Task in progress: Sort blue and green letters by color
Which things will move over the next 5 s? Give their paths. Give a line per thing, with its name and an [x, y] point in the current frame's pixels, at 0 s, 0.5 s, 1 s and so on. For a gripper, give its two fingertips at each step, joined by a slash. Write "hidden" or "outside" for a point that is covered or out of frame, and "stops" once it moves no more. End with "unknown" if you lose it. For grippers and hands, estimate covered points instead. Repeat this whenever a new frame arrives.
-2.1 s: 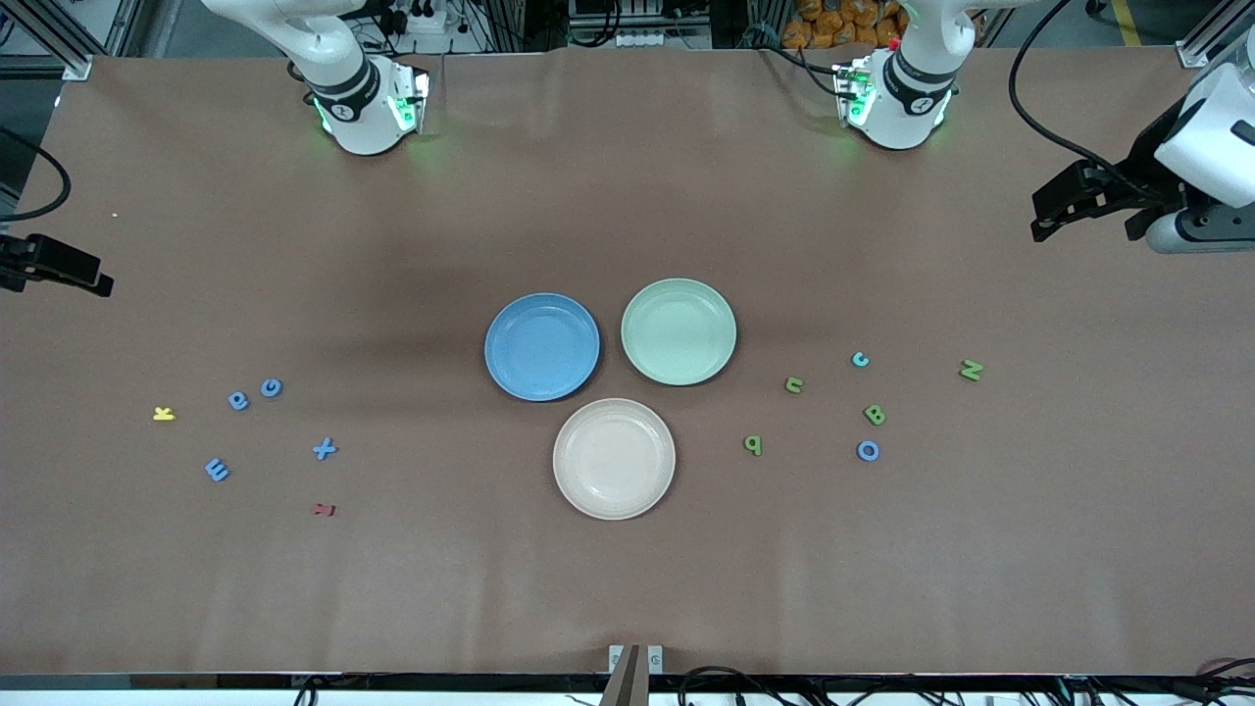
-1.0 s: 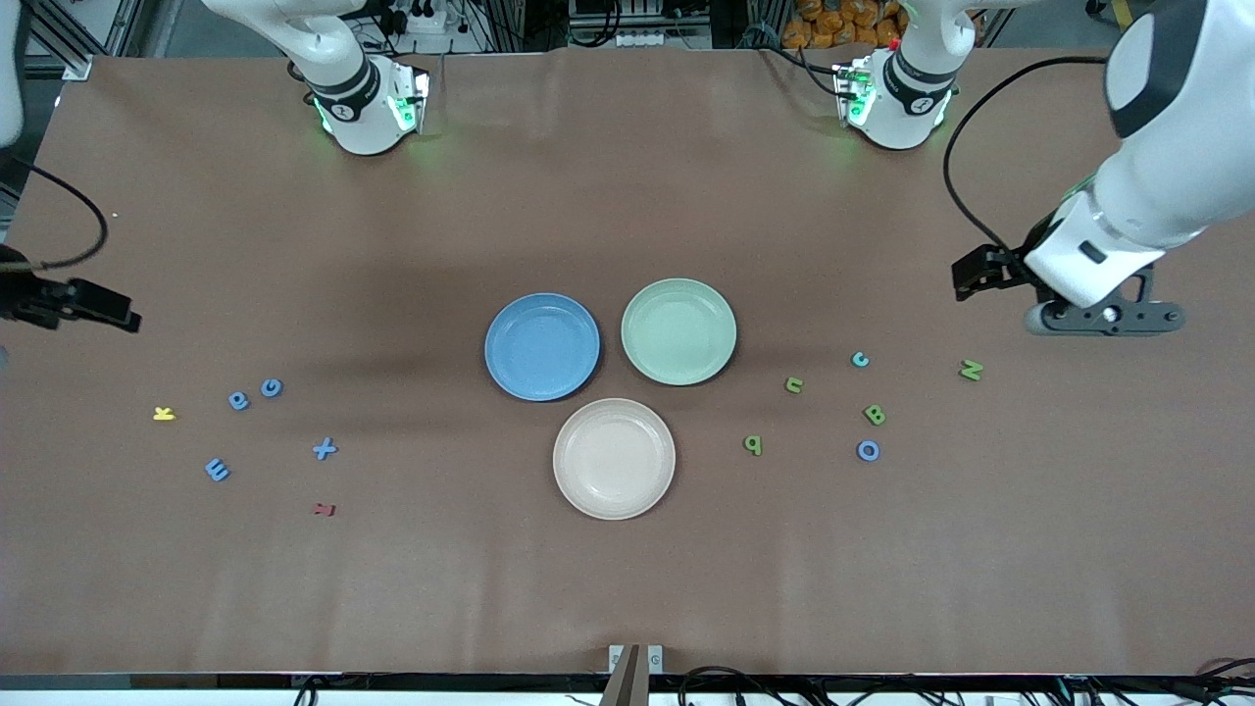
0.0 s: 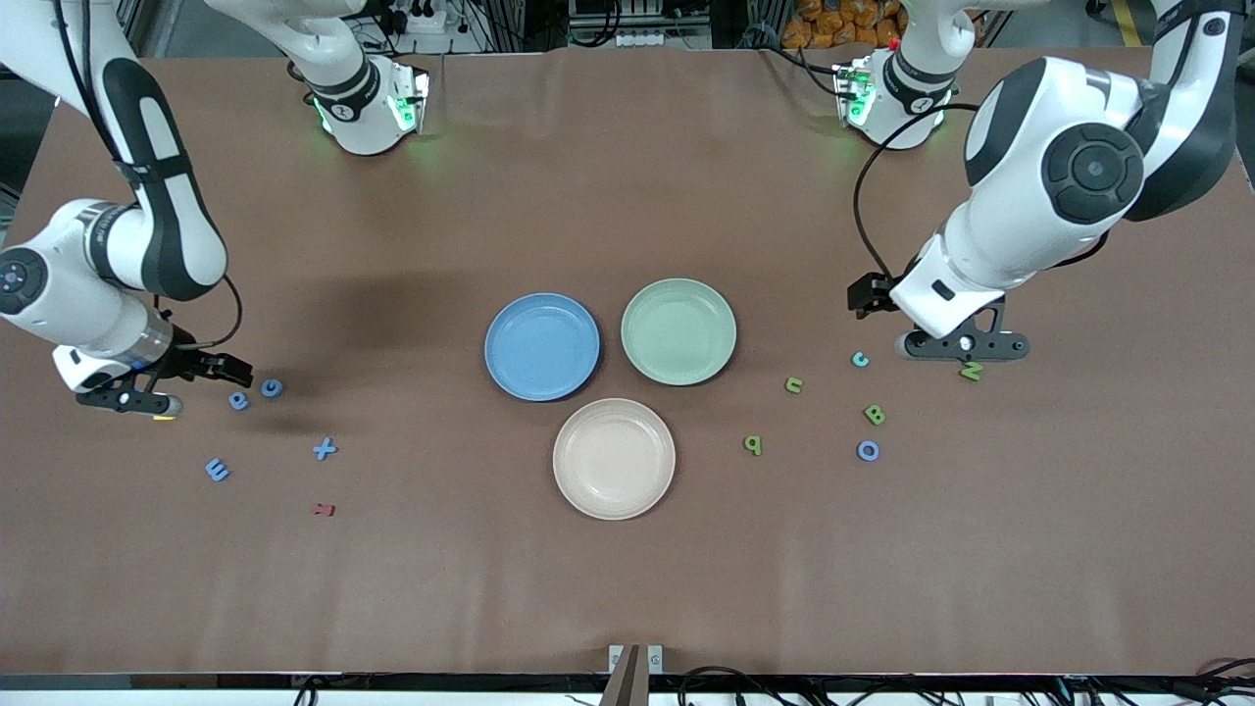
robot's left gripper: [862, 314]/[930, 314] [849, 337]/[914, 335] [849, 348]/[911, 345] [855, 376]/[914, 371] [860, 404]/[912, 395] [865, 419]/[907, 403] [854, 419]/[889, 403] [857, 420]/[890, 405] [859, 421]/[889, 407] [860, 421]/[883, 411] [859, 425]/[872, 419]
robot's right gripper: [195, 376]/[247, 382] [226, 380]/[273, 389] [238, 383]/[282, 393] [241, 381]/[284, 393] [242, 381]/[284, 392] [246, 381]/[284, 391] [249, 379]/[285, 389] [249, 380]/[286, 390] [257, 383]/[282, 389] [259, 389]/[275, 393] [269, 391]/[285, 395]

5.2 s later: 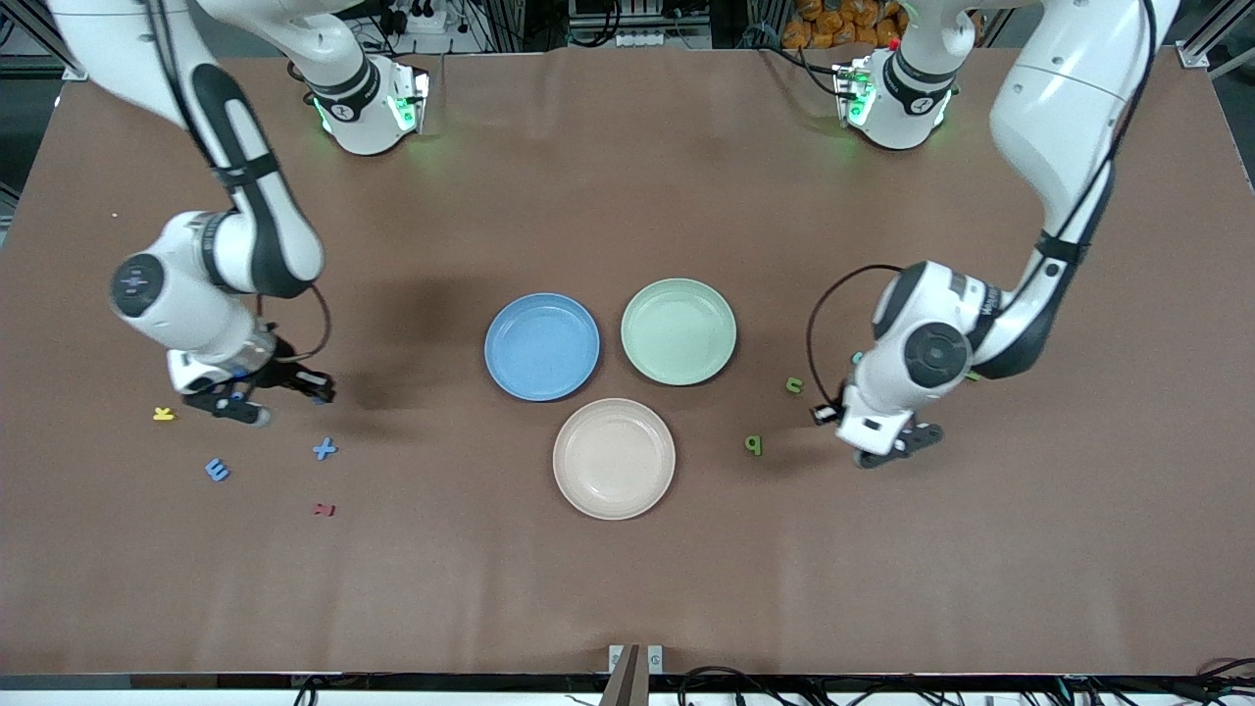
robot's left gripper: [833, 417]/[848, 411] [715, 371]/[730, 367] [664, 339]/[693, 332] [673, 353]/[726, 346] [753, 374]/[807, 388] [774, 378]/[820, 395] [777, 375]/[818, 390] [774, 376]/[812, 388] [787, 382]/[801, 386] [746, 383]/[761, 386] [656, 338]/[672, 338]
robot's right gripper: [311, 392]/[327, 397] [444, 367]/[462, 370] [508, 338]/[533, 340] [421, 369]/[473, 365] [290, 407]/[342, 387] [195, 408]/[248, 385] [171, 416]/[224, 394] [184, 422]/[235, 398] [208, 418]/[257, 394] [211, 412]/[257, 391] [226, 408]/[242, 401]

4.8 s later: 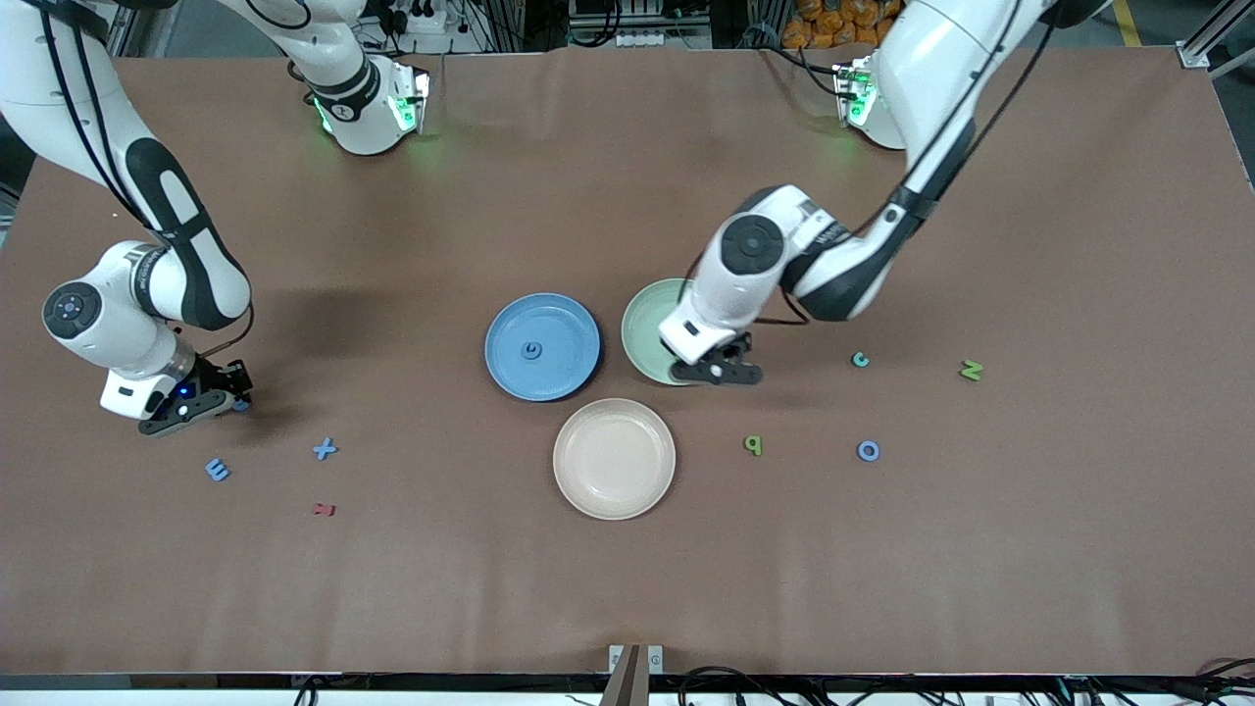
blue lowercase letter g: [239, 402] hidden hidden hidden hidden hidden [573, 365] stops
robot's left gripper: [689, 361]/[704, 361] [637, 334]/[672, 333] [675, 382]/[723, 382] [745, 438]/[784, 437] [740, 453]/[777, 453] [742, 454]/[774, 454] [741, 452]/[771, 452] [743, 444]/[766, 444] [747, 443]/[762, 443] [731, 425]/[746, 425] [674, 363]/[690, 361]
robot's right gripper: [216, 410]/[246, 397] [231, 410]/[245, 404] [261, 405]/[274, 401] [350, 401]/[364, 399] [460, 367]/[474, 366] [531, 344]/[548, 342] [471, 378]/[523, 368] [331, 437]/[383, 414] [209, 464]/[260, 432] [174, 468]/[222, 437] [186, 473]/[231, 442]

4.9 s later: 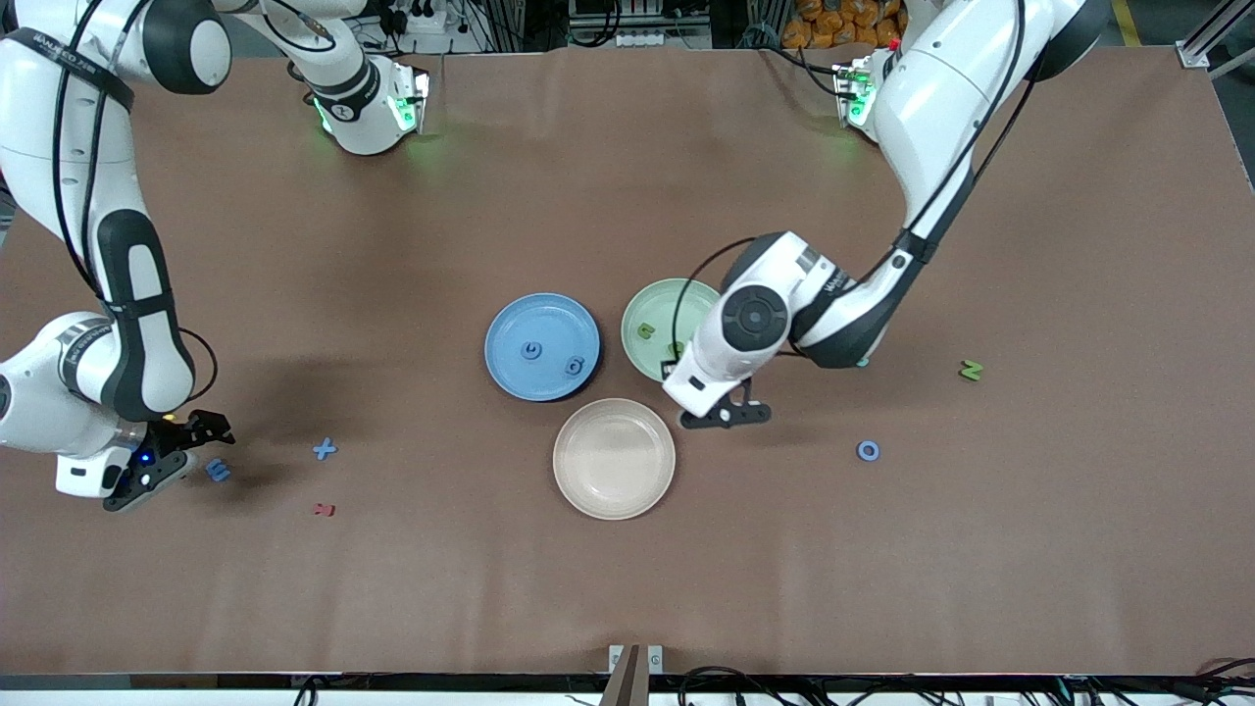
blue letter E: [218, 469] [218, 469] [218, 469] hidden hidden hidden hidden hidden hidden hidden [551, 355]
robot's left gripper: [688, 379]/[703, 377] [646, 319]/[668, 315] [694, 346]/[748, 333] [882, 365]/[946, 369] [962, 367]/[1017, 383] [967, 363]/[1017, 384] [967, 361]/[1009, 378] [964, 361]/[1002, 377] [968, 368]/[986, 375] [943, 380]/[962, 387] [828, 366]/[848, 371]
robot's right gripper: [184, 472]/[230, 440] [187, 482]/[233, 450] [192, 488]/[236, 458] [210, 484]/[223, 476] [228, 484]/[242, 478] [317, 454]/[332, 453] [439, 402]/[454, 401] [520, 362]/[535, 359] [520, 350]/[566, 345] [423, 397]/[475, 396] [312, 434]/[364, 419]

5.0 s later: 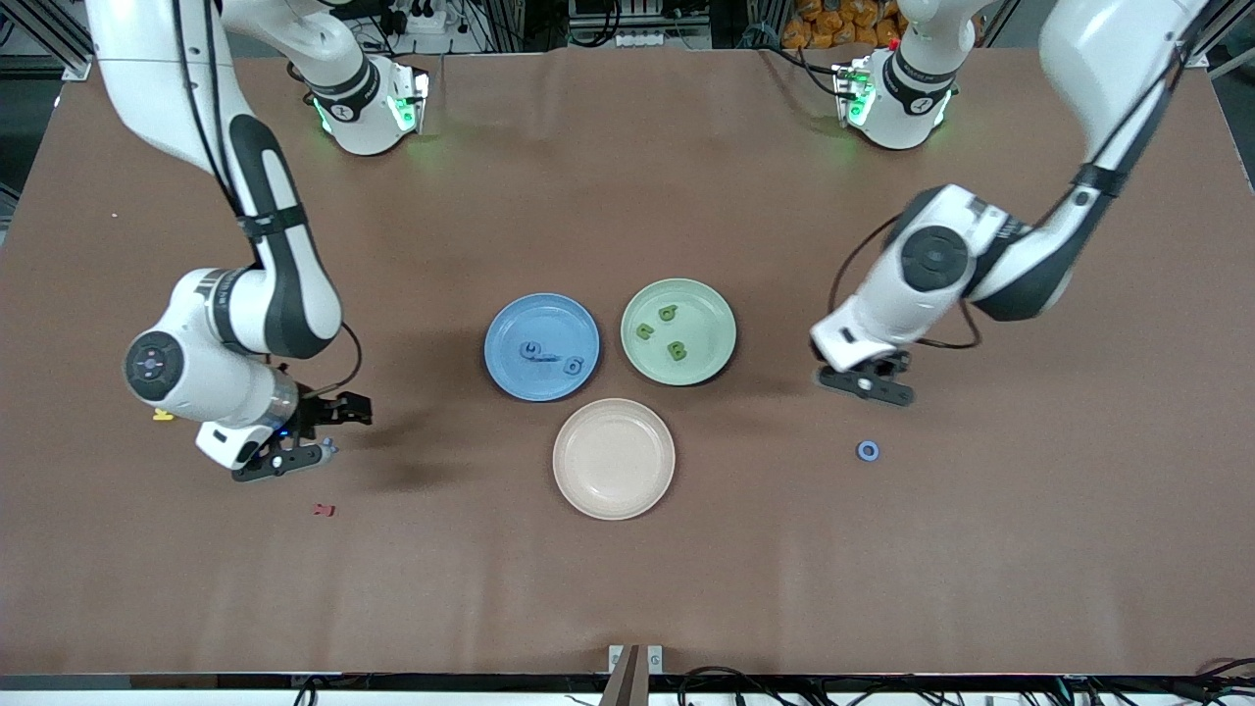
robot's left gripper: [830, 367]/[851, 372] [706, 325]/[726, 327] [674, 323]/[708, 324] [731, 375]/[791, 367] [833, 377]/[901, 380] [953, 321]/[1032, 329] [1014, 255]/[1101, 262] [1059, 246]/[1146, 253] [1092, 234]/[1177, 237] stops
robot's right gripper: [314, 433]/[365, 419] [278, 459]/[327, 434] [289, 472]/[337, 445] [296, 469]/[343, 441] [298, 466]/[343, 439] [310, 463]/[339, 445] [311, 457]/[331, 445] [309, 455]/[329, 443] [316, 452]/[337, 440] stops

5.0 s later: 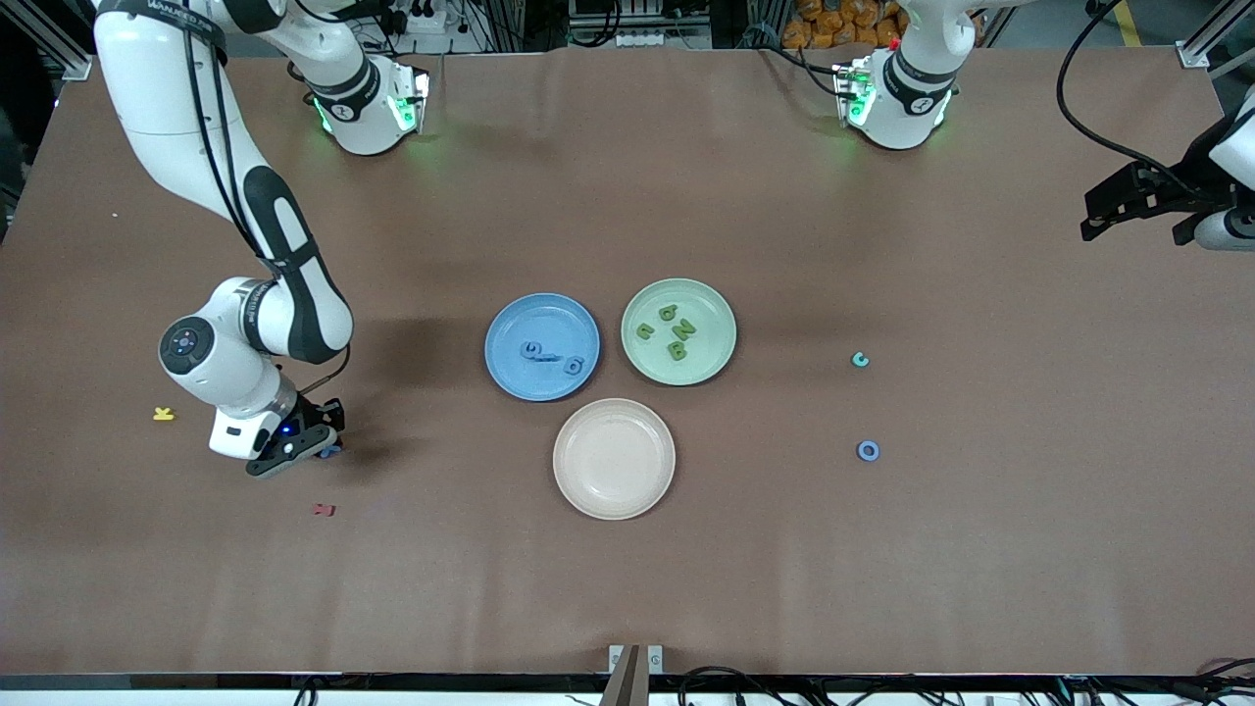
blue letter X: [324, 449] [354, 440] [371, 435] hidden [543, 373] stops
robot's left gripper: [1087, 235]/[1171, 237] [1085, 236]/[1169, 238] [1082, 236]/[1166, 238] [1069, 236]/[1153, 238] [1048, 238]/[1131, 243] [1047, 238]/[1130, 243] [1051, 237]/[1135, 243] stops
robot's right gripper: [319, 451]/[337, 441] [343, 440]/[361, 433] [397, 420]/[416, 417] [500, 374]/[518, 372] [500, 364]/[542, 362] [376, 418]/[426, 415] [233, 433]/[290, 426] [136, 394]/[201, 389] [38, 319]/[113, 313] outside/[73, 239] [35, 281]/[112, 278]

